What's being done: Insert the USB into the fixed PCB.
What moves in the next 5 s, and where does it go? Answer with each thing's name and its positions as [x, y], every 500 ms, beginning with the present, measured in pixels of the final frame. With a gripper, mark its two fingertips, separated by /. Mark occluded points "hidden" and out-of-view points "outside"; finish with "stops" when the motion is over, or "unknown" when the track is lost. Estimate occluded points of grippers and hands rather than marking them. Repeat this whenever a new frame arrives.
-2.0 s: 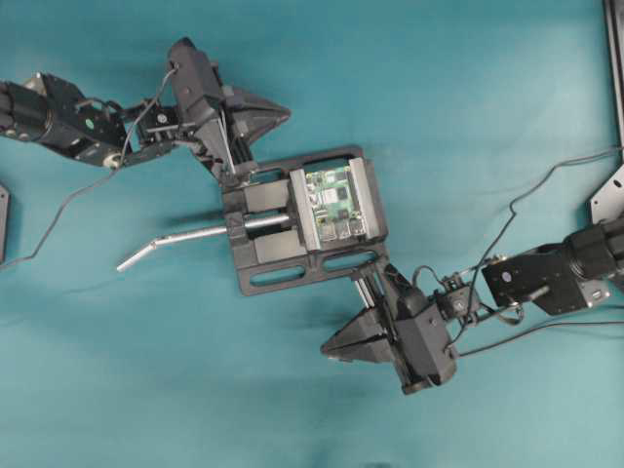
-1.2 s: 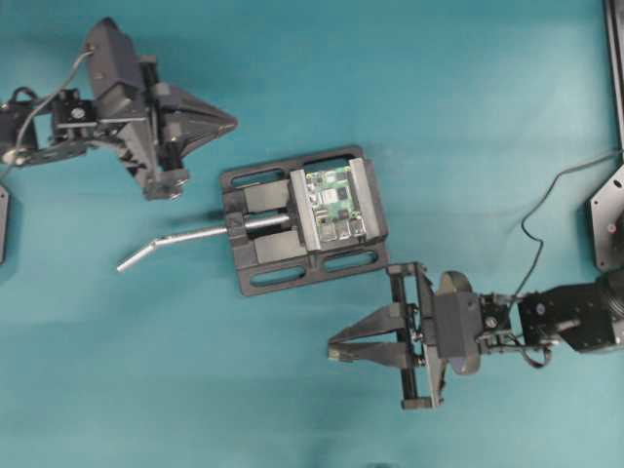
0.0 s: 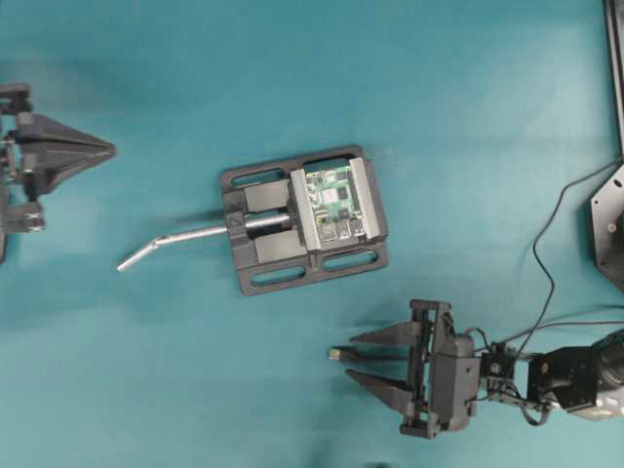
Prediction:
USB plug on a black cable: [342, 354] [342, 354] [342, 357] [342, 361] [339, 360] [335, 350] [350, 316] [367, 297] [375, 286] [374, 284] [370, 271]
robot's left gripper: [108, 147]/[110, 156] [64, 157]/[65, 167] [68, 161]/[69, 170] stops
robot's right gripper: [347, 380]/[353, 335] [349, 376]/[355, 333] [351, 372]/[357, 335] [354, 366]/[356, 348] [353, 366]/[356, 349] [337, 364]/[341, 346] [358, 327]/[370, 312] [370, 313]/[385, 303] [377, 303]/[393, 299] [371, 294]/[388, 291] [368, 281]/[385, 278]

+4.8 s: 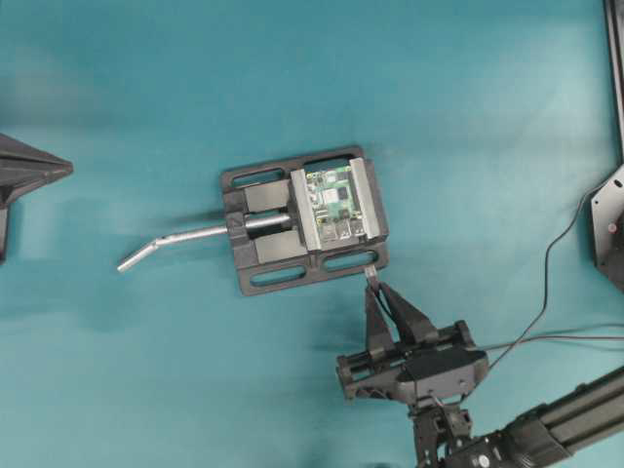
USB plug on a black cable: [372, 278] [367, 263] [365, 251] [363, 245] [362, 242] stops
robot's right gripper: [370, 290]/[387, 286] [364, 272]/[381, 269] [361, 261]/[378, 258] [360, 255]/[377, 252] [355, 251]/[372, 249] [354, 248]/[372, 246] [354, 246]/[372, 244] [351, 245]/[368, 242] [351, 243]/[369, 240] [350, 242]/[367, 238] [346, 243]/[363, 240]

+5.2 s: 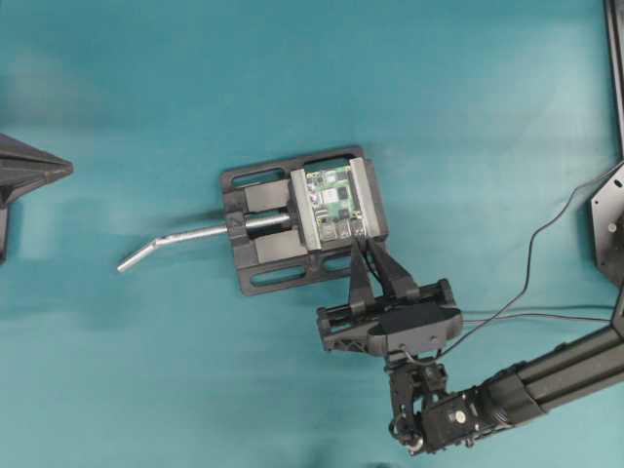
robot's right gripper: [346, 243]/[363, 240] [346, 244]/[366, 240] [348, 250]/[368, 246] [346, 255]/[371, 250] [348, 254]/[388, 244] [364, 250]/[401, 225] [369, 251]/[393, 213] [415, 222]/[427, 180] [477, 221]/[481, 180] [526, 207]/[527, 167] [544, 226]/[541, 181]

